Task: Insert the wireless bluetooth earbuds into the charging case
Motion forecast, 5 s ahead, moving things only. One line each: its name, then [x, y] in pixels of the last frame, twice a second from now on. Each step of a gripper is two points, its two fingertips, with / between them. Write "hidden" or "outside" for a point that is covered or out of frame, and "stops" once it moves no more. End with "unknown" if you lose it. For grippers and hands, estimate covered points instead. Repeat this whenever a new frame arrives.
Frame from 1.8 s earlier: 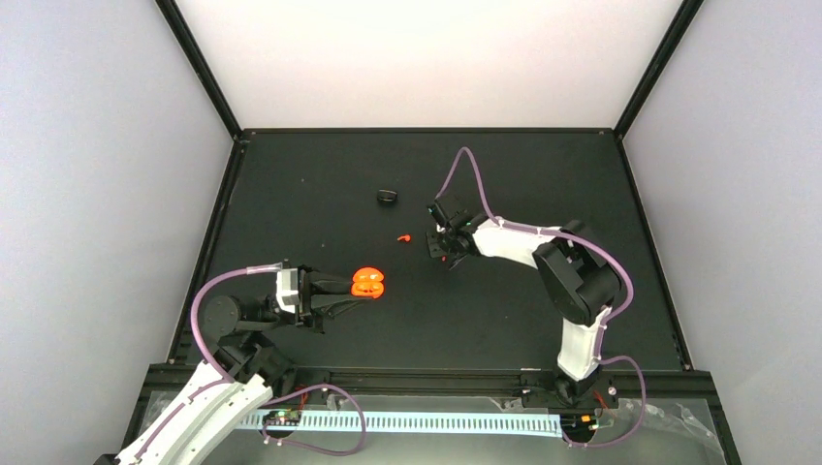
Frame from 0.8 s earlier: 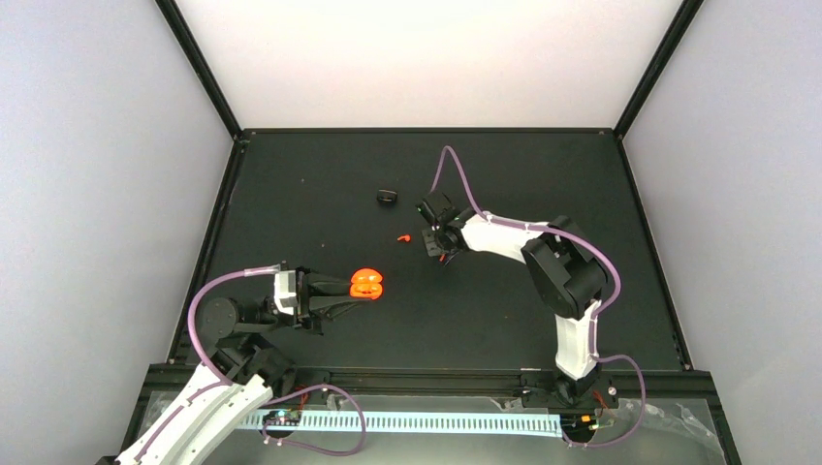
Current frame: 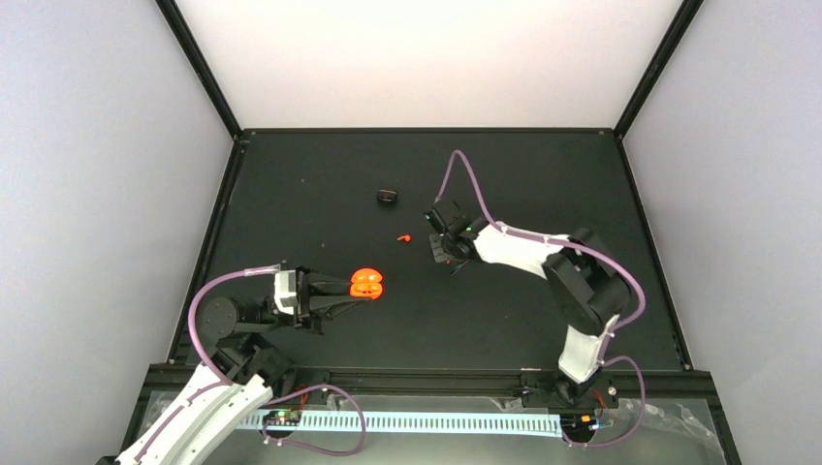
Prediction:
orange charging case: [366, 284] [373, 263] [379, 244] [367, 247] [354, 252] [322, 268] [302, 277] [307, 275] stops
orange earbud: [448, 259] [445, 238] [432, 232] [392, 288] [361, 331] [362, 331] [363, 331] [363, 331] hidden hidden hidden
left gripper: [365, 286]/[367, 299] [372, 267]/[375, 279] [377, 250]/[381, 261] [366, 253]/[370, 264] [353, 258]/[359, 269] [321, 275]/[328, 284] [301, 285]/[307, 295] [306, 283]/[312, 293] stops
right gripper: [444, 258]/[452, 263] [444, 234]/[446, 243] [440, 217]/[436, 227] [434, 217]/[434, 226] [412, 243]/[414, 251] [374, 304]/[390, 307] [358, 333]/[382, 333] stops

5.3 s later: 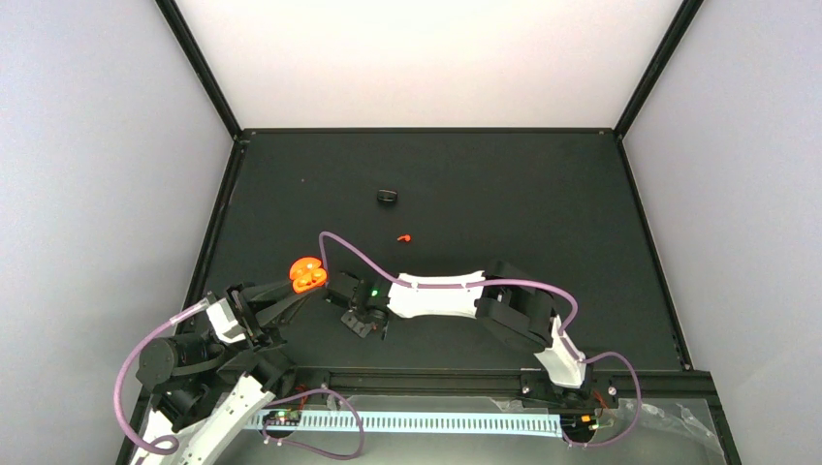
orange charging case: [308, 275] [310, 274] [317, 273] [320, 272] [321, 272] [321, 272] [321, 272] [322, 271] [336, 255] [380, 222] [389, 233]
orange earbud: hidden hidden hidden hidden hidden [421, 307] [421, 307] [422, 291] [432, 231] [451, 208] [415, 230]
left gripper: [307, 283]/[313, 292] [309, 282]/[315, 291] [315, 280]/[322, 289] [319, 279]/[325, 289] [319, 279]/[326, 289] [320, 279]/[326, 289] [320, 279]/[326, 289] [321, 277]/[327, 287] [335, 261]/[341, 272] [379, 229]/[385, 239] [387, 237]/[392, 250]
right gripper: [362, 334]/[383, 339] [372, 326]/[391, 333] [400, 313]/[417, 323] [412, 308]/[428, 318] [412, 308]/[426, 317] [412, 308]/[424, 316] [412, 308]/[424, 316] [415, 290]/[427, 300] [427, 222]/[431, 235] [450, 201]/[451, 215] [414, 222]/[416, 235]

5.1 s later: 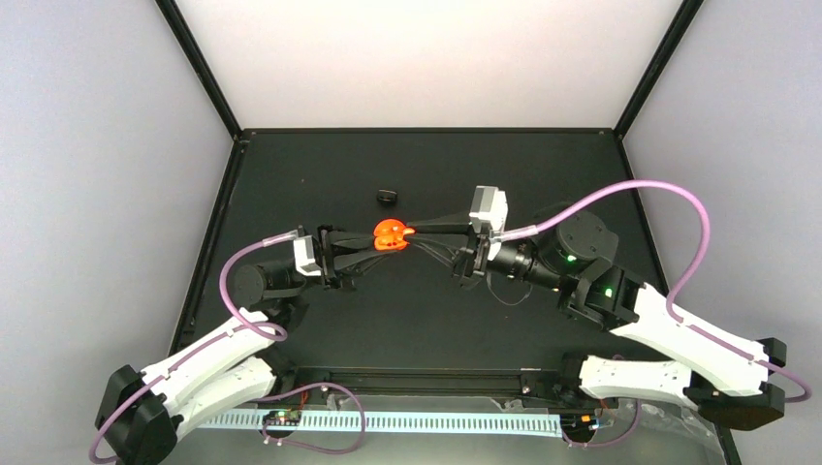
orange earbud: [407, 234] [391, 243] [380, 238] [376, 236] [375, 235] [376, 235] [377, 235] stops
right gripper: [407, 226]/[408, 239] [391, 236]/[391, 248] [382, 230]/[382, 242] [377, 228]/[376, 238] [376, 226]/[375, 238] [377, 226]/[376, 238] [381, 227]/[378, 239] [385, 226]/[381, 237] [387, 227]/[383, 238] stops

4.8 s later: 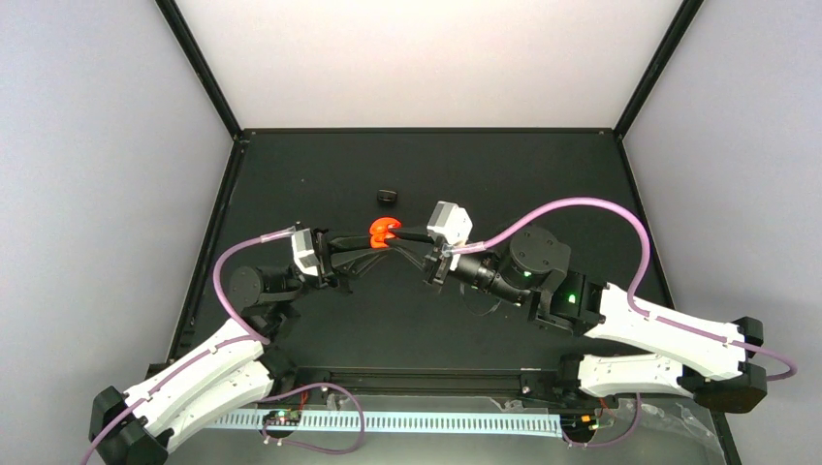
orange charging case: [385, 232] [385, 232] [384, 233] [385, 235] [382, 236] [381, 236] [380, 238] [380, 239] [380, 240] [379, 242] [359, 257]
orange earbud: [384, 238] [382, 238] [379, 239] [380, 242] [378, 245] [378, 245] [375, 247] [375, 248] [374, 248] [371, 251] [351, 266]
left gripper: [384, 239]/[388, 250] [384, 239]/[388, 250] [384, 239]/[388, 251] [384, 241]/[388, 253] [382, 243]/[386, 254] [381, 243]/[385, 254] [379, 244]/[383, 256] [379, 245]/[383, 257] [379, 247]/[383, 258] [378, 248]/[381, 260] [357, 263]/[362, 274]
right gripper: [390, 230]/[388, 241] [388, 232]/[385, 243] [384, 232]/[380, 245] [386, 224]/[373, 256] [418, 204]/[391, 248] [417, 212]/[387, 254] [416, 211]/[385, 252] [413, 209]/[384, 252] [408, 208]/[379, 252] [407, 207]/[378, 250] [407, 203]/[398, 227]

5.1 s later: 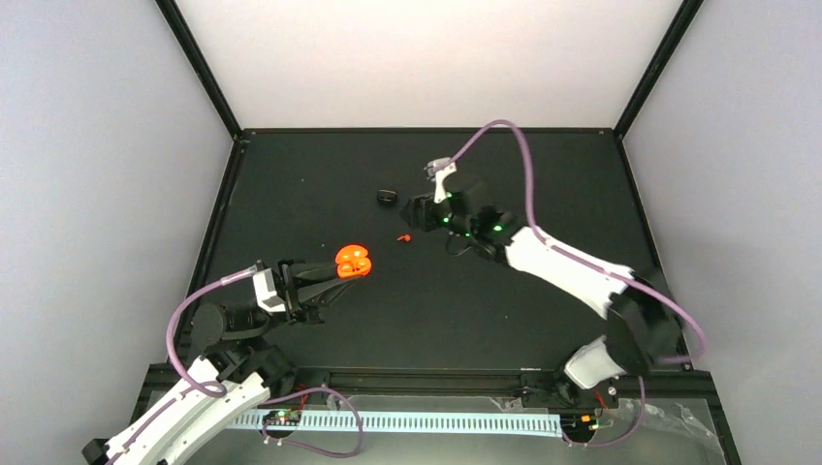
orange earbud: [403, 238] [403, 238] [403, 238] hidden hidden [412, 238] [414, 238] [416, 238] [421, 242] hidden [438, 210]
right gripper: [407, 202]/[403, 221] [393, 214]/[399, 232] [395, 228]/[405, 240] [400, 239]/[412, 249] [403, 240]/[415, 248] [403, 237]/[415, 244] [406, 238]/[415, 244] [408, 238]/[417, 243] [413, 241]/[422, 247] [416, 225]/[422, 234] [433, 200]/[437, 213]

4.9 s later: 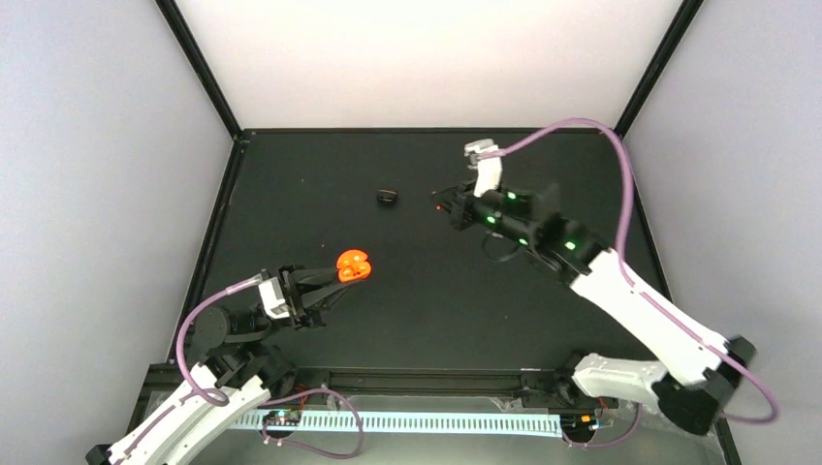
orange charging case: [353, 266] [381, 254] [389, 251] [384, 251] [380, 250] [378, 246] stops
orange earbud: [347, 274] [374, 262] [382, 258] [377, 258] [372, 258] [370, 254] stops
orange earbud: [439, 206] [435, 223] [420, 235] [402, 241] [386, 245] [383, 242] stops
left gripper: [352, 272]/[357, 283] [380, 260]/[383, 271] [387, 256]/[391, 267] [383, 256]/[387, 267] [379, 255]/[383, 267] [377, 253]/[381, 263] stops
right gripper: [433, 194]/[438, 207] [433, 216]/[436, 229] [420, 230]/[422, 242] [402, 235]/[404, 246] [386, 239]/[388, 249] [383, 237]/[384, 247] [379, 238]/[379, 248] [380, 236]/[377, 249] [386, 228]/[379, 248] [397, 216]/[385, 244] [416, 197]/[389, 243]

